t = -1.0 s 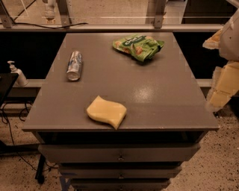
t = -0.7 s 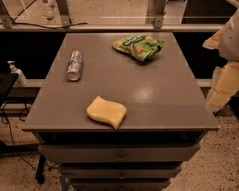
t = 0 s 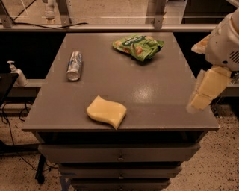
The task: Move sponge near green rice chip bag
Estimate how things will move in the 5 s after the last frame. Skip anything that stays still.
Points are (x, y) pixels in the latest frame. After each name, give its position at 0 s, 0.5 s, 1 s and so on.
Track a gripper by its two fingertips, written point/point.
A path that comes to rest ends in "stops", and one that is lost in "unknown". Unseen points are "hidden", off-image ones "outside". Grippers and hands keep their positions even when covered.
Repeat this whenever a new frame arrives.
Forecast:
yellow sponge: (107, 112) (107, 112) (107, 112) (107, 112) (107, 112) (109, 110) (116, 104) (127, 99) (145, 88) (146, 85) (150, 77)
robot gripper with yellow fingers: (191, 110)/(193, 49) (157, 114)/(164, 56) (131, 120)/(140, 65) (108, 127)/(120, 73) (100, 129)/(113, 79) (103, 123)/(112, 87) (110, 110)/(115, 92) (121, 104)/(125, 88) (140, 92)/(143, 78) (142, 89)/(145, 76) (146, 81)/(149, 68)

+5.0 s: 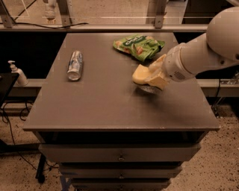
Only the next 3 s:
yellow sponge: (150, 77) (155, 69) (161, 64) (162, 63) (161, 65) (159, 67) (159, 67)
robot gripper with yellow fingers: (146, 81)/(149, 68) (152, 73)/(154, 61) (158, 68)/(160, 57) (159, 67)/(161, 56) (159, 68)/(160, 57) (156, 73)/(164, 51) (160, 78)/(176, 39)

